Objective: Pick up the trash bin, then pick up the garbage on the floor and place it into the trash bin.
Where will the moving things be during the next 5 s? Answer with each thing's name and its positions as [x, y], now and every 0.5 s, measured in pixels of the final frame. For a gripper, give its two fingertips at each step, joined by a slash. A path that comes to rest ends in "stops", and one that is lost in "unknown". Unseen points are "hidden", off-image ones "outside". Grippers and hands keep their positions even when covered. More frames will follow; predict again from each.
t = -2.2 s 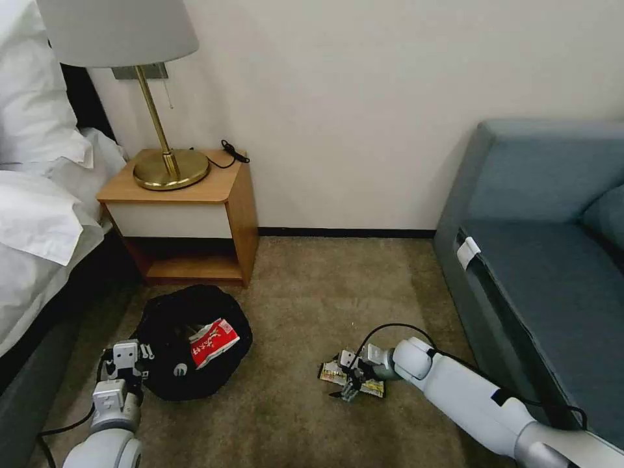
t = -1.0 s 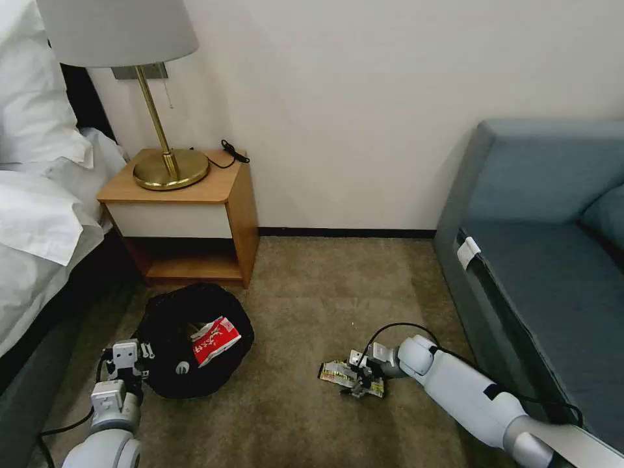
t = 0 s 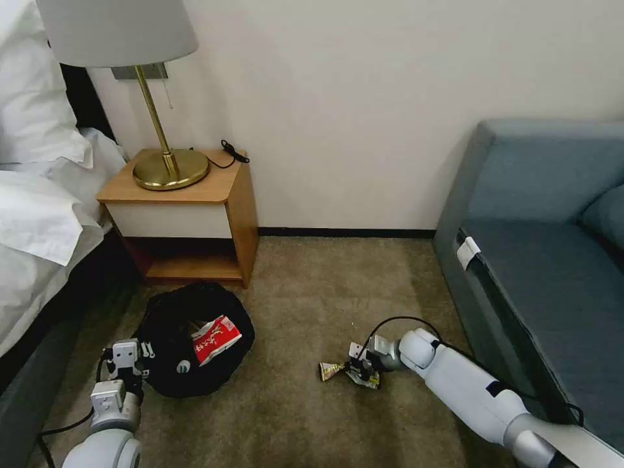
trash bin with black liner: [195, 340] [196, 339] [207, 334] [212, 330] [212, 333] [207, 335] [193, 331] [192, 342] [191, 339] [191, 331] [191, 331]
yellow and silver snack wrapper: [350, 373] [314, 320] [240, 292] [215, 314] [217, 335] [211, 347] [198, 344] [203, 353] [199, 345] [194, 333] [194, 333]
robot's left gripper: [144, 327]/[145, 327] [146, 327]/[146, 326] [155, 322]/[156, 322] [162, 317]/[163, 317] [164, 320]/[165, 320] [161, 327]/[162, 327] [146, 344]/[146, 343] [156, 368]/[157, 367] [146, 372]/[161, 354] [101, 349]/[146, 326] [124, 315]/[178, 311]
robot's right gripper: [342, 367]/[342, 368] [300, 305]/[300, 305] [234, 284]/[234, 284] [214, 305]/[214, 305] [224, 301]/[210, 318] [233, 283]/[205, 314] [287, 243]/[257, 261] [312, 246]/[282, 260] [319, 253]/[289, 267] [343, 254]/[311, 264] [368, 261]/[336, 266]

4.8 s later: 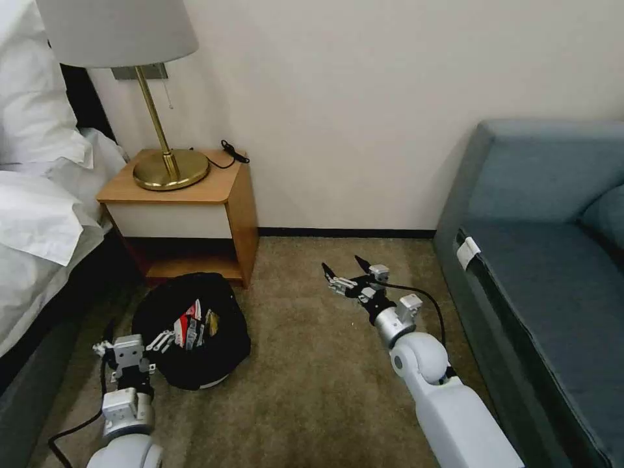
robot's left gripper: [111, 326]/[163, 315] [144, 316]/[197, 318] [149, 328]/[201, 330] stops
robot's right gripper: [355, 257]/[323, 264] [388, 271]/[354, 271] [393, 292]/[359, 288] stops

